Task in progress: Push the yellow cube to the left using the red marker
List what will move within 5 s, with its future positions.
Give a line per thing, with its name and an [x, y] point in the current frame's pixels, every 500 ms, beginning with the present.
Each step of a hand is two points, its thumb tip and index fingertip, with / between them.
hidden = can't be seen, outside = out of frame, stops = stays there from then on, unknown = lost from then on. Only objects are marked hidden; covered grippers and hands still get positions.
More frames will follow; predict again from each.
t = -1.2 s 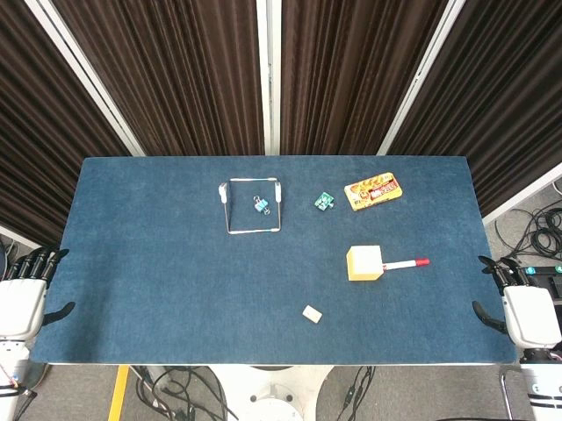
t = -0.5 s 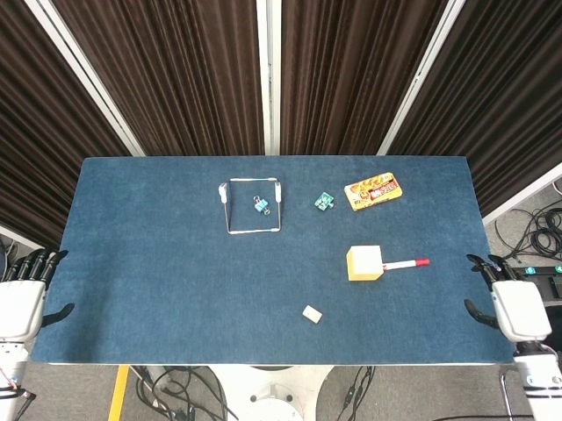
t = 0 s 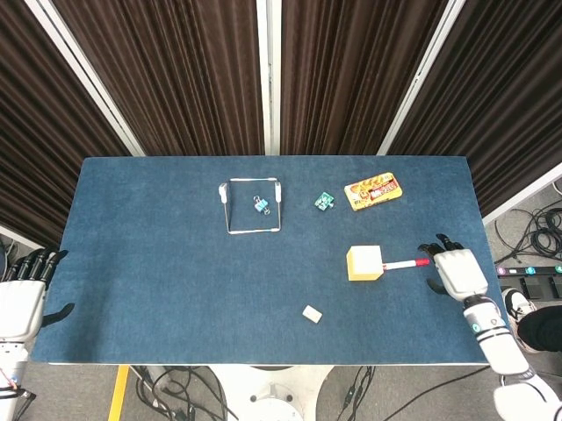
yellow cube: [364, 263] [364, 263] [364, 263] [364, 263] [352, 265] [320, 263] [305, 261] [288, 263] [254, 267] [227, 272] [225, 273]
red and white marker: [406, 264] [406, 264] [406, 264] [408, 261] [393, 264] [360, 266] [347, 263] [331, 260] [297, 261] [281, 264] [302, 255]
right robot hand: [428, 280]/[419, 248] [409, 272]/[402, 251] [406, 269]/[401, 254] [413, 263]/[409, 252] [397, 266]/[394, 254] [364, 267]/[360, 256] [351, 265]/[347, 253] [335, 262]/[330, 249] [301, 263]/[295, 250] [285, 265]/[279, 252] [315, 262]/[306, 241]

